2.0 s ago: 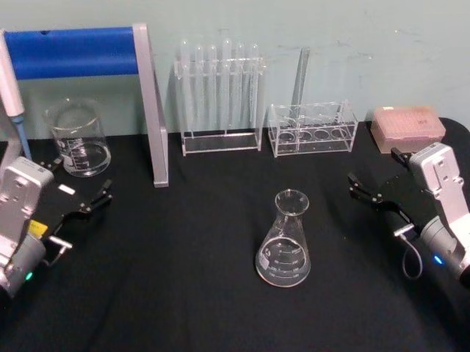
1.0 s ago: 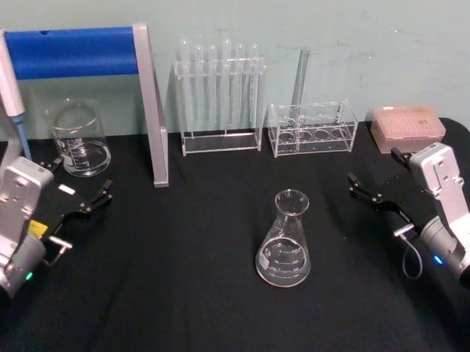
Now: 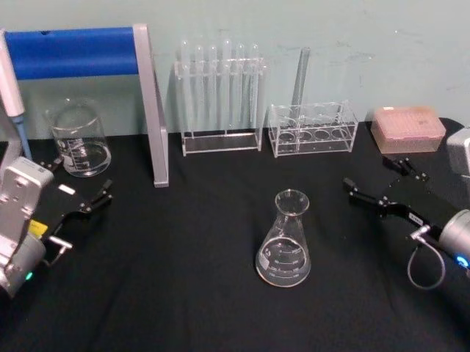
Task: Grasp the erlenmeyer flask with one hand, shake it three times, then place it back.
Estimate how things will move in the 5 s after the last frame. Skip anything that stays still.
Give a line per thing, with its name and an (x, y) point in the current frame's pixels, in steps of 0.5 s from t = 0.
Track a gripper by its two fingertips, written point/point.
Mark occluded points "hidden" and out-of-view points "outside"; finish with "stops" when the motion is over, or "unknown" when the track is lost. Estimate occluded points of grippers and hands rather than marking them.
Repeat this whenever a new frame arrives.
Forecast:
glass erlenmeyer flask: (285, 242) (285, 242) (285, 242) (285, 242) (285, 242) (285, 242) (286, 241) (286, 239) (290, 215) (294, 177) (295, 156)
robot's right gripper: (348, 181)/(386, 158) (337, 219)/(366, 189) (308, 239)/(332, 204) (288, 239)/(312, 202) (276, 226)/(301, 192) (269, 220)/(294, 187) (271, 218)/(292, 189) (276, 210)/(287, 196) (281, 186)/(293, 172) (286, 143)/(299, 127) (285, 122)/(299, 106)

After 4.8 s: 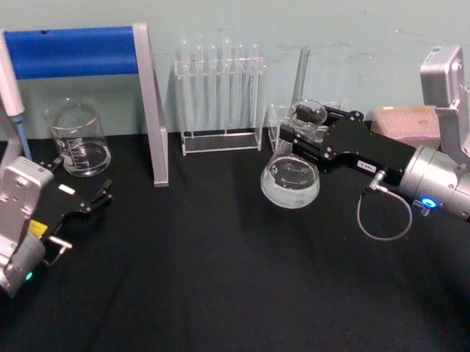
glass erlenmeyer flask: (295, 158) (295, 155) (266, 184) (241, 215) (222, 234) (236, 189) (270, 152) (275, 145) (239, 186) (216, 235) (222, 215)
robot's right gripper: (285, 127)/(299, 111) (284, 123)/(299, 108) (262, 144)/(275, 127) (227, 185)/(236, 164) (207, 209)/(214, 186) (217, 160)/(230, 141) (258, 117)/(276, 106) (270, 111)/(289, 101) (225, 143)/(241, 129) (196, 211)/(205, 188) (198, 203)/(207, 181)

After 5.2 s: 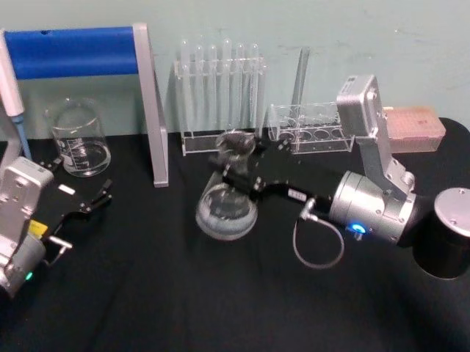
glass erlenmeyer flask: (229, 189) (274, 146) (270, 152) (237, 180) (228, 197) (230, 199) (270, 151) (282, 144) (246, 172) (231, 190) (229, 201)
robot's right gripper: (214, 159)/(227, 142) (273, 108)/(292, 98) (267, 110)/(286, 100) (212, 163)/(226, 145) (193, 215)/(202, 191) (212, 164)/(226, 147) (263, 115)/(281, 105) (274, 107)/(293, 99) (228, 138)/(244, 124) (217, 155)/(231, 138) (213, 170)/(226, 154)

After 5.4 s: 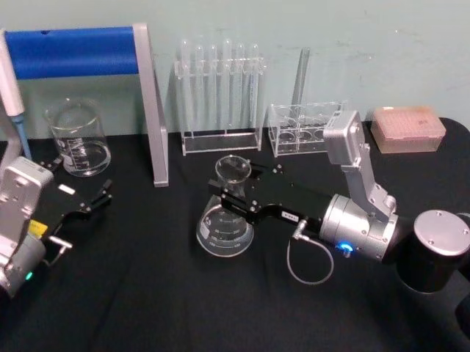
glass erlenmeyer flask: (228, 210) (228, 224) (230, 231) (231, 234) stops
robot's right gripper: (214, 181)/(226, 165) (214, 196)/(226, 180) (215, 204)/(228, 188) (216, 207)/(229, 191) (216, 206)/(229, 190) (210, 214)/(235, 183) (218, 216)/(245, 181) (268, 231)/(290, 192) (296, 157)/(336, 136) (289, 175)/(329, 159) (289, 177)/(329, 160)

